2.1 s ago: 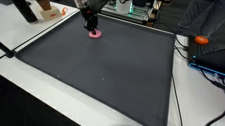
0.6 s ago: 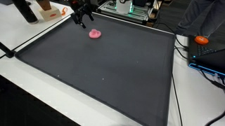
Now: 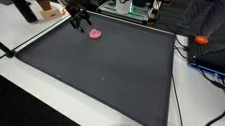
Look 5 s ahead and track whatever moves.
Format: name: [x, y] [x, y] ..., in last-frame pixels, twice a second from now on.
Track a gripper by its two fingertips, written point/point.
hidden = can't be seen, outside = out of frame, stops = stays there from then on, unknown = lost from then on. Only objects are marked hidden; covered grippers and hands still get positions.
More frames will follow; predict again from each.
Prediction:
gripper: [91, 25]/[84, 32] [89, 27]/[83, 35] [87, 28]/[85, 36] [87, 29]/[89, 37] [86, 29]/[93, 36] [87, 32]/[97, 37] [91, 34]/[103, 37] [94, 36]/[107, 36] [97, 33]/[111, 32] [100, 28]/[112, 24] [102, 25]/[114, 20]

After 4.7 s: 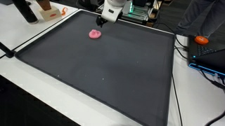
gripper: [101, 27]/[113, 22] [102, 24]/[114, 20] [101, 25]/[113, 21] [97, 29]/[110, 27] [93, 33]/[107, 34] [85, 32]/[96, 37] [80, 28]/[87, 35] [82, 22]/[84, 31] [87, 17]/[86, 26] [89, 16]/[87, 24] [91, 18]/[93, 26]

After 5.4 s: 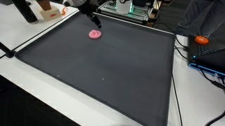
gripper: [93, 21]/[100, 28] [91, 28]/[101, 32] [91, 33]/[101, 34] [93, 34]/[96, 34] [94, 34]/[95, 34] [94, 34]/[95, 34] [92, 34]/[97, 34] [89, 33]/[100, 34] [88, 32]/[102, 31] [95, 32]/[107, 30] [100, 32]/[109, 28]

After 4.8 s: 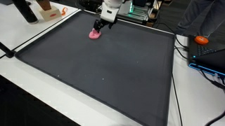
gripper: [98, 32]/[109, 28] [102, 32]/[110, 26] [105, 32]/[111, 26] [105, 33]/[112, 27] [103, 34]/[111, 29] [97, 35]/[109, 32] [87, 37]/[101, 37] [78, 35]/[92, 38] [74, 29]/[84, 35] [75, 24]/[80, 31] [79, 21]/[81, 29]

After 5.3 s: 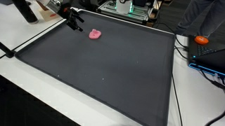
gripper: [83, 22]/[82, 31] [88, 25]/[83, 33] [89, 27]/[82, 34] [90, 27]/[83, 34] [91, 27]/[84, 33] [90, 28]/[84, 34] [90, 25]/[86, 32] [92, 20]/[90, 28] [93, 19]/[92, 26] [96, 23]/[95, 31] [95, 30]/[96, 37]

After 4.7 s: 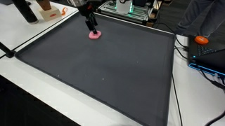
gripper: [96, 26]/[96, 34] [95, 32]/[96, 38] [95, 35]/[95, 37] [95, 35]/[95, 36] [96, 33]/[96, 37] [96, 26]/[96, 34] [91, 23]/[89, 30] [88, 24]/[85, 32] [88, 27]/[85, 34] [86, 29]/[87, 37] [84, 31]/[90, 39]

